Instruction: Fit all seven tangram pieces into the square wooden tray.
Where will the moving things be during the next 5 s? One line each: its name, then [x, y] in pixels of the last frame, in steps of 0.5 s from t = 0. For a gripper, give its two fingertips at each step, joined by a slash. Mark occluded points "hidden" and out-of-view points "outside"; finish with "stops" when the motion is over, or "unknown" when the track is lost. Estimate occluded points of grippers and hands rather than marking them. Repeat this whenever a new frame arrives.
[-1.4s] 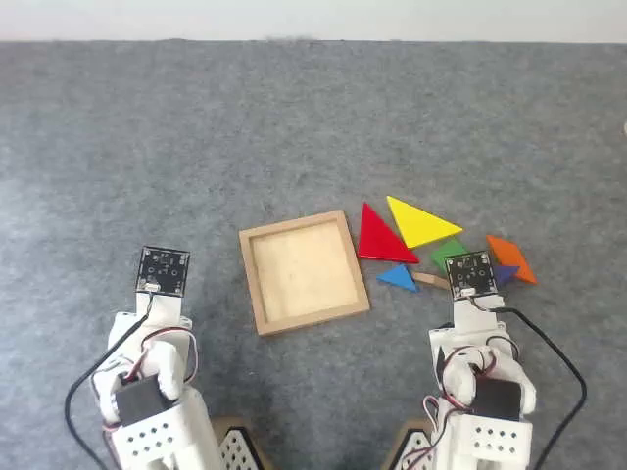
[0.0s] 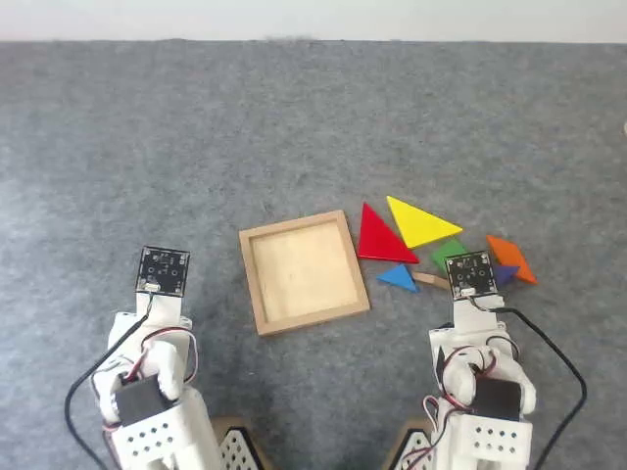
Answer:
left gripper: [170, 289]/[178, 290] [190, 280]/[208, 283] [210, 272]/[239, 276] [224, 262]/[257, 266] [233, 252]/[255, 256] [233, 251]/[259, 254] [235, 250]/[264, 252] [238, 250]/[268, 252] [241, 250]/[271, 253] [240, 250]/[269, 254] [236, 249]/[257, 253]
right gripper: [462, 292]/[455, 293] [462, 292]/[455, 293] [462, 292]/[455, 293] [462, 292]/[455, 293] [464, 291]/[456, 292] [459, 285]/[447, 287] [410, 269]/[387, 274] [384, 269]/[358, 276] [374, 275]/[351, 282] [364, 275]/[344, 280] [355, 282]/[336, 288]

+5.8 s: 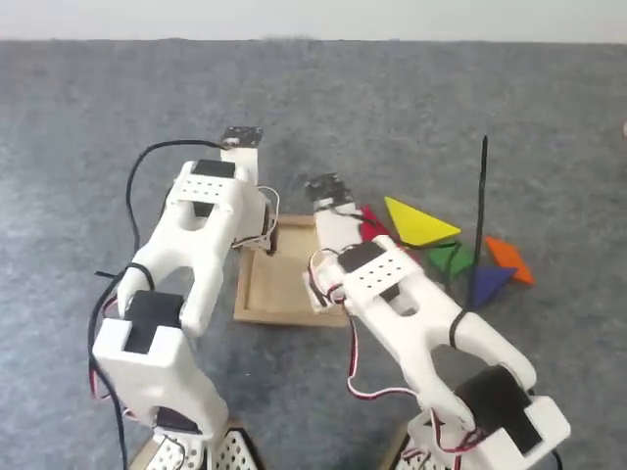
large red triangle: [379, 241] [379, 241] hidden [379, 241] [379, 241] [379, 241] [379, 241] hidden hidden hidden [397, 219]
left gripper: [240, 242]/[268, 251] [192, 213]/[235, 219] [183, 248]/[226, 252] [175, 265]/[222, 262] [169, 273]/[215, 267] [170, 283]/[209, 280] [164, 281]/[187, 276] [170, 259]/[210, 252] [175, 252]/[227, 247] stops
right gripper: [351, 284]/[329, 293] [353, 272]/[328, 285] [378, 268]/[353, 281] [394, 261]/[369, 274] [404, 253]/[379, 268] [404, 251]/[379, 268] [392, 244]/[365, 264] [386, 239]/[361, 258] [386, 235]/[367, 251] [394, 224]/[376, 238] [405, 216]/[385, 228]

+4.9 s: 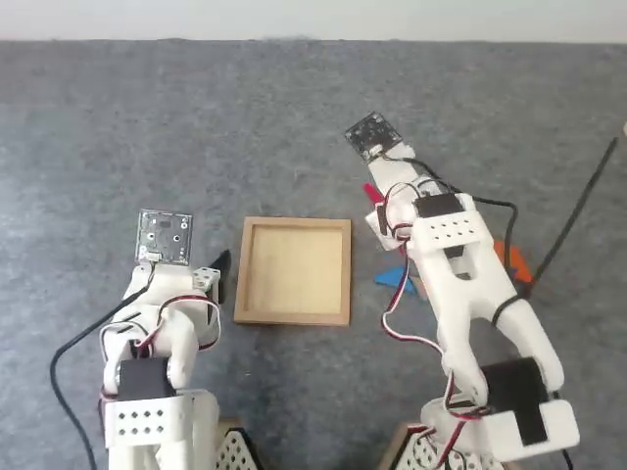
large red triangle: [397, 218] [343, 244] [294, 267] [288, 272] [290, 271] [288, 270] [280, 266] [280, 267] [277, 267] [270, 266] [263, 265]
left gripper: [176, 253]/[229, 250] [173, 255]/[221, 250] [170, 255]/[214, 248] [178, 249]/[229, 244] [225, 256]/[272, 260] [276, 269]/[310, 280] [265, 265]/[284, 272] [271, 257]/[290, 264] [297, 260]/[314, 267] [280, 260]/[297, 268] [263, 260]/[280, 268]
right gripper: [405, 215]/[385, 227] [352, 241]/[329, 251] [308, 265]/[281, 273] [347, 246]/[316, 255] [416, 235]/[382, 242] [464, 242]/[429, 244] [449, 242]/[417, 246] [450, 239]/[418, 243] [452, 236]/[418, 241] [441, 227]/[410, 239] [431, 217]/[401, 236]

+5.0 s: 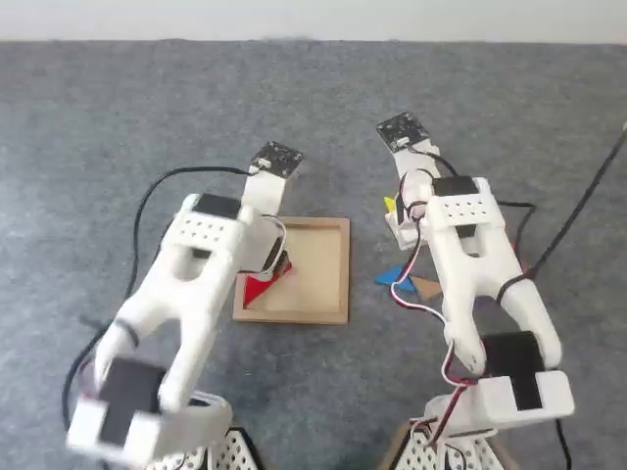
large yellow triangle: [418, 224] hidden hidden [413, 224] [410, 223] [394, 219] [391, 218] [392, 220] [392, 221] [394, 221] [398, 221]
left gripper: [263, 260]/[280, 268] [238, 258]/[257, 265] [218, 257]/[239, 262] [218, 257]/[239, 262] [208, 258]/[231, 262] [209, 259]/[233, 264] [210, 262]/[234, 267] [209, 264]/[234, 269] [207, 264]/[233, 268] stops
right gripper: [431, 217]/[401, 236] [427, 215]/[400, 243] [423, 213]/[400, 248] [418, 213]/[404, 247] [414, 211]/[403, 244] [406, 205]/[395, 237] [397, 206]/[383, 236] [387, 204]/[362, 223] [384, 205]/[357, 223] [385, 207]/[358, 225] [390, 209]/[363, 227]

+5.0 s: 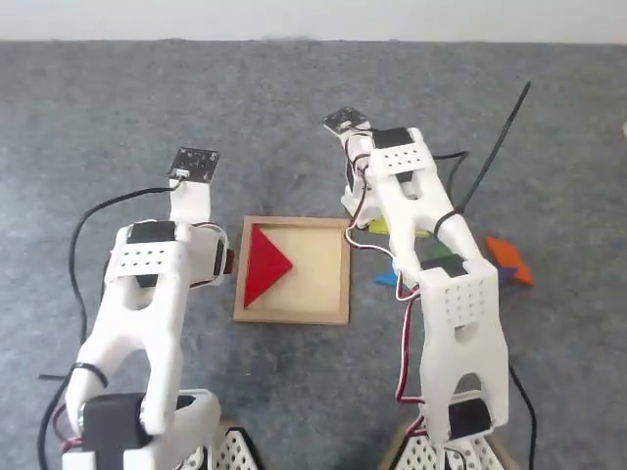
large yellow triangle: [398, 221] [408, 225] [415, 228] [416, 230] [417, 231] hidden hidden hidden hidden hidden hidden
right gripper: [390, 209]/[363, 227] [400, 210]/[375, 233] [409, 212]/[388, 245] [414, 217]/[397, 260] [415, 220]/[402, 270] [412, 219]/[399, 261] [415, 216]/[399, 254] [420, 212]/[405, 247] [389, 212]/[377, 247] [340, 222]/[333, 257] [319, 229]/[314, 263]

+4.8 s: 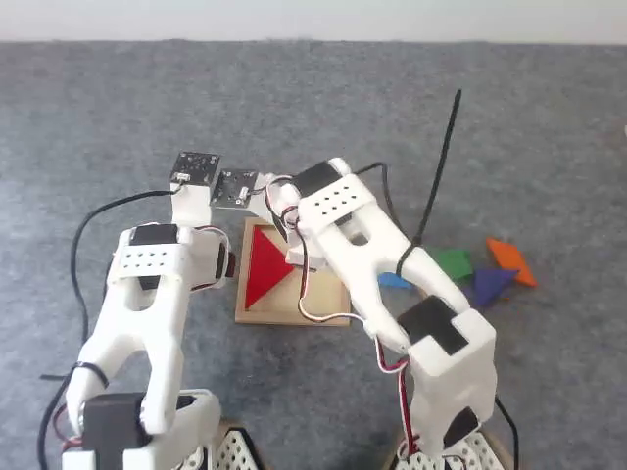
left gripper: [204, 265]/[230, 269] [198, 265]/[226, 267] [192, 264]/[222, 266] [193, 261]/[222, 263] [201, 256]/[230, 258] [210, 251]/[238, 254] [210, 251]/[237, 254] [210, 252]/[236, 255] [263, 243]/[287, 249] [292, 243]/[314, 254] [296, 250]/[317, 262]
right gripper: [315, 230]/[310, 264] [327, 227]/[319, 260] [339, 223]/[329, 256] [346, 224]/[333, 255] [343, 232]/[329, 257] [340, 239]/[324, 259] [349, 228]/[333, 246] [419, 244]/[399, 262] [477, 275]/[453, 286] [494, 290]/[468, 297] [492, 292]/[465, 299]

